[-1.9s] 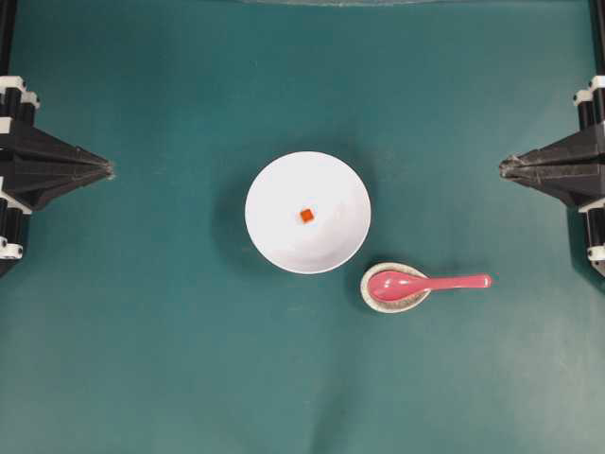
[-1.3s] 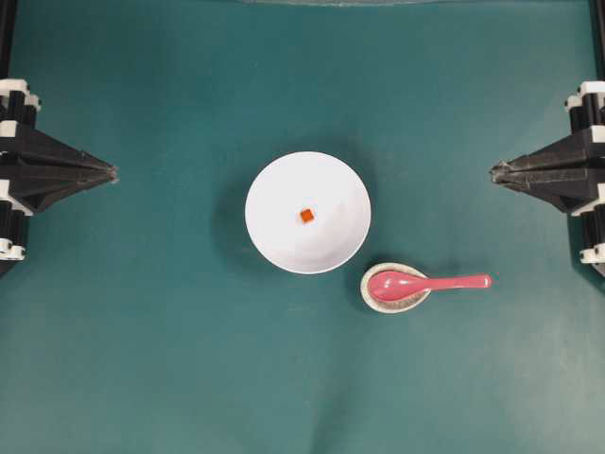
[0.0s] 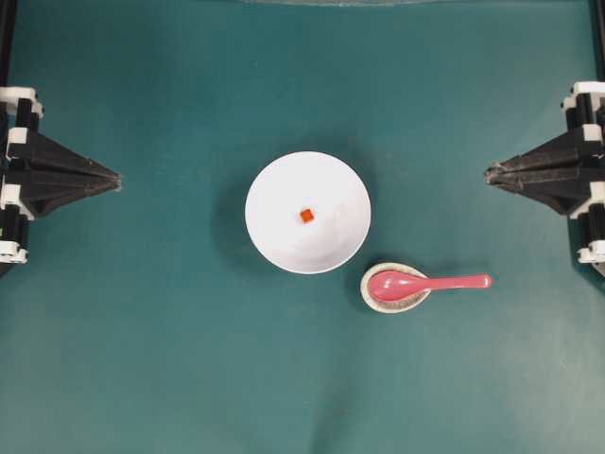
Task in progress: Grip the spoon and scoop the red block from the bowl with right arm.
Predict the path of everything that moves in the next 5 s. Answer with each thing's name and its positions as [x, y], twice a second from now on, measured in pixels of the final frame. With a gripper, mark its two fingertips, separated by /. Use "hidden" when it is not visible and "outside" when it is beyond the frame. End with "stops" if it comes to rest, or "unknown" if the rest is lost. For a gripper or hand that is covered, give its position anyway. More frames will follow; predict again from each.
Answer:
robot's right gripper: [495, 195]/[492, 161] [492, 215]/[487, 155] [467, 249]/[461, 195] [462, 271]/[456, 221] [458, 296]/[451, 248] [453, 304]/[447, 257] [453, 301]/[447, 255] [453, 305]/[447, 259] [453, 302]/[448, 262] stops

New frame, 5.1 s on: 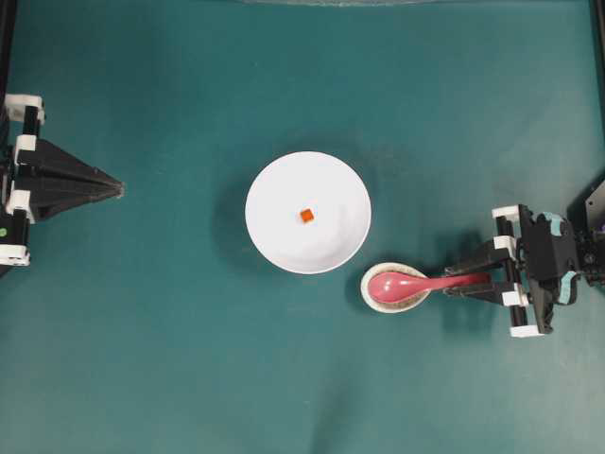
pink spoon: [423, 285] [423, 285] [422, 278] [420, 269] [420, 245] [418, 208] [406, 197] [391, 195] [364, 198] [355, 200] [348, 202]
robot's right gripper: [453, 298]/[448, 261] [452, 298]/[448, 261] [451, 293]/[447, 260] [446, 293]/[442, 260] [450, 258]/[448, 222] [450, 220]/[449, 183] [439, 204]/[440, 168] [422, 202]/[426, 169] [392, 201]/[396, 168] [380, 202]/[385, 170] [369, 203]/[374, 172]

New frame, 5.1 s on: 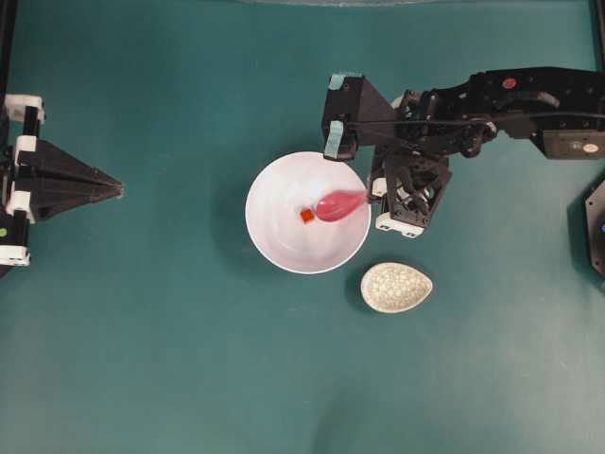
pink spoon: [347, 202] [339, 208] [324, 213] [310, 216] [295, 211] [293, 209] [297, 204] [310, 196] [329, 192] [333, 188] [332, 182]
small red block: [306, 216] [303, 218] [287, 221] [272, 222] [261, 215] [263, 213] [264, 207] [274, 198] [294, 189] [298, 185] [296, 179]
robot's right gripper: [369, 204]/[374, 173] [362, 210]/[367, 179] [341, 213]/[345, 182] [332, 219]/[335, 187] [319, 215]/[324, 184] [315, 213]/[320, 182] [318, 211]/[323, 179] [330, 205]/[336, 173] [359, 204]/[366, 173] [361, 205]/[368, 174] [369, 199]/[375, 166]

